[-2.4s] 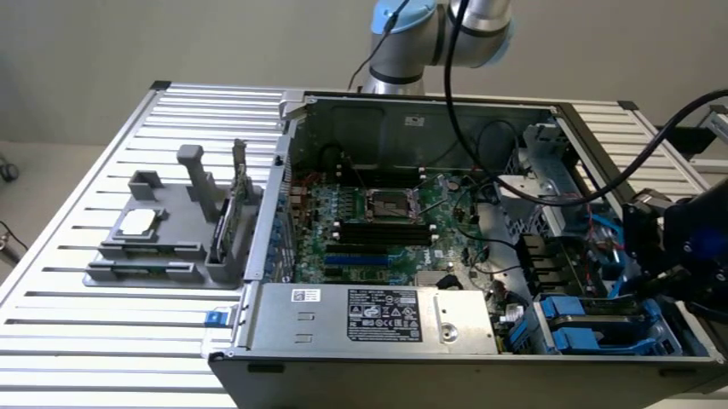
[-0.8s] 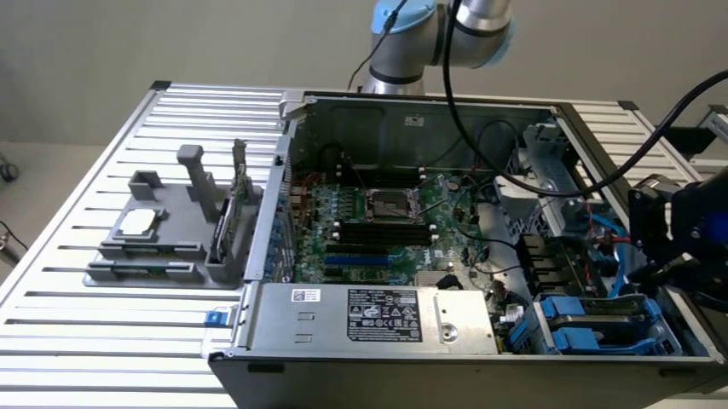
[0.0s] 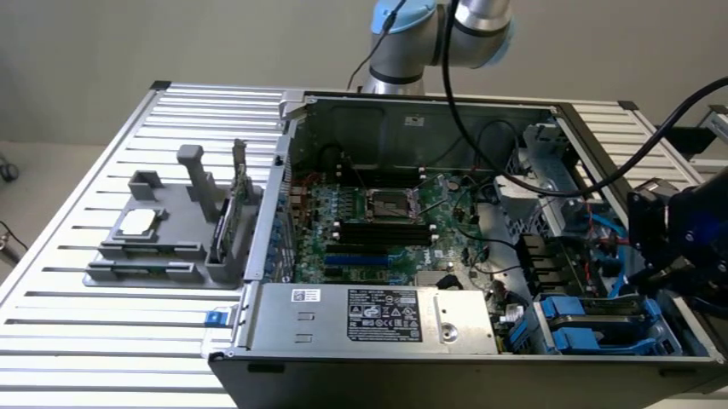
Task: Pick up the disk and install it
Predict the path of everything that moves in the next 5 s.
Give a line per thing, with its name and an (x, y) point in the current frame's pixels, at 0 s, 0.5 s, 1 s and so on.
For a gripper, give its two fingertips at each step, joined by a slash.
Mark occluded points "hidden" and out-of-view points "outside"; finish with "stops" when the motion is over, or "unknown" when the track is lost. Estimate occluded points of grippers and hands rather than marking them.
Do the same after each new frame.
gripper: (636, 290)/(631, 285) (632, 295)/(628, 290) (628, 295)/(624, 290) (627, 296)/(623, 290) (621, 296)/(617, 291) (619, 297)/(615, 291) (617, 297)/(613, 291) (612, 292)/(608, 287) (610, 291)/(607, 285) (612, 292)/(608, 286) (615, 297)/(611, 291)

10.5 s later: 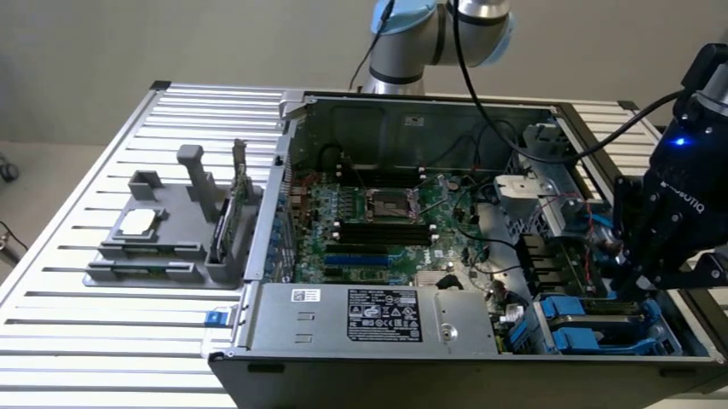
gripper: (619, 300)/(615, 295) (619, 301)/(616, 296) (619, 301)/(615, 296) (618, 301)/(615, 297) (616, 299)/(613, 295) (617, 300)/(613, 295) (617, 300)/(613, 295) (618, 300)/(615, 295) (620, 298)/(617, 293) (626, 300)/(617, 290) (631, 308)/(611, 283)

